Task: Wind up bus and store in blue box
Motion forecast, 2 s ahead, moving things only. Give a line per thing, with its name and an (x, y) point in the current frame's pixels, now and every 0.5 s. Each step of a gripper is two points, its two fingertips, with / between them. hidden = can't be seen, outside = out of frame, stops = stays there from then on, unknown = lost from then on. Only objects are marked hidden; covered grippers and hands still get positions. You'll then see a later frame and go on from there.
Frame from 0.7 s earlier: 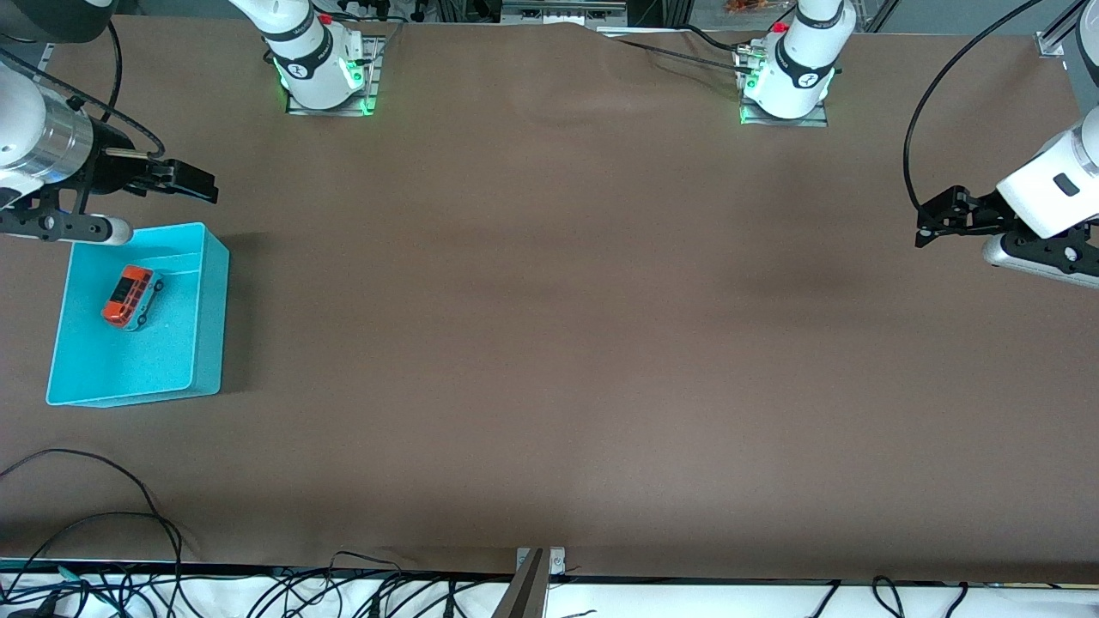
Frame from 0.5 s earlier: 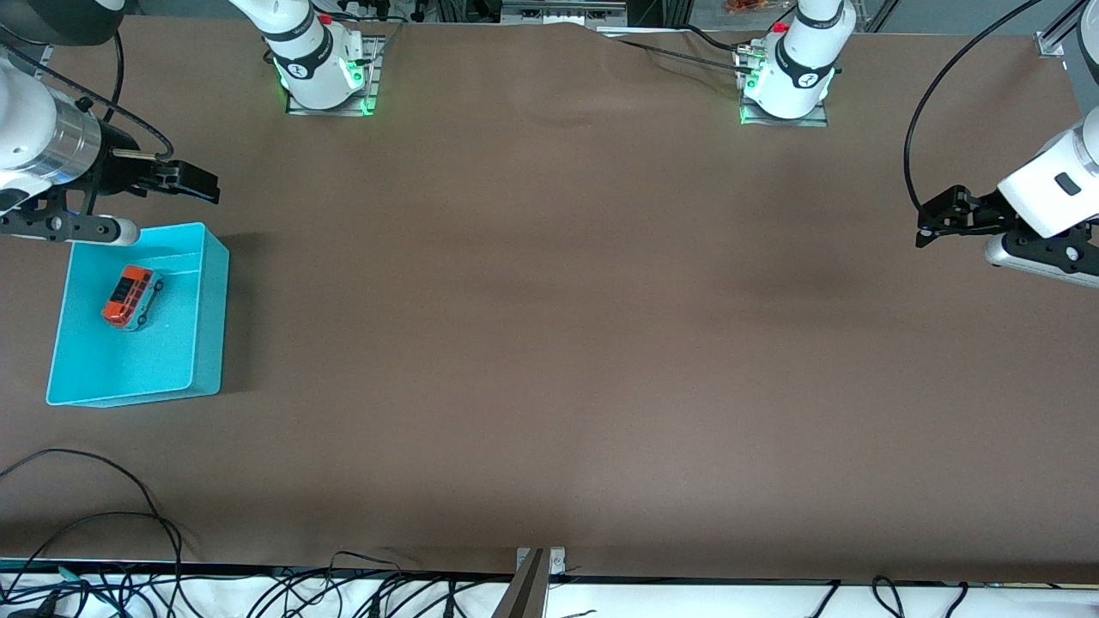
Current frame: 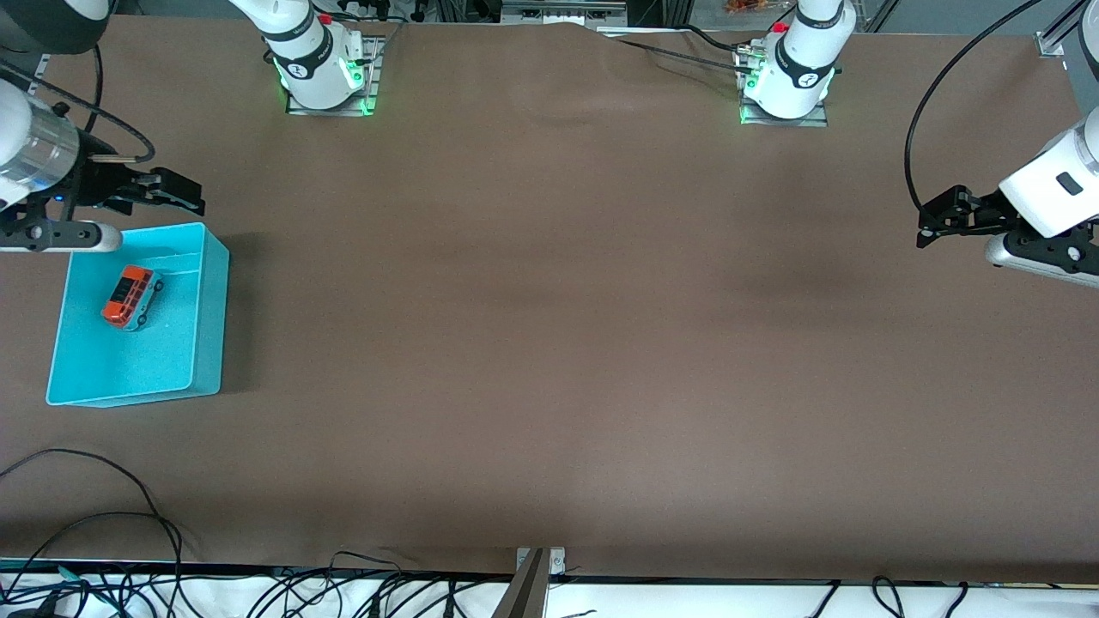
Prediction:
robot's right gripper: (133, 208)/(198, 209) (99, 204)/(164, 203) stops

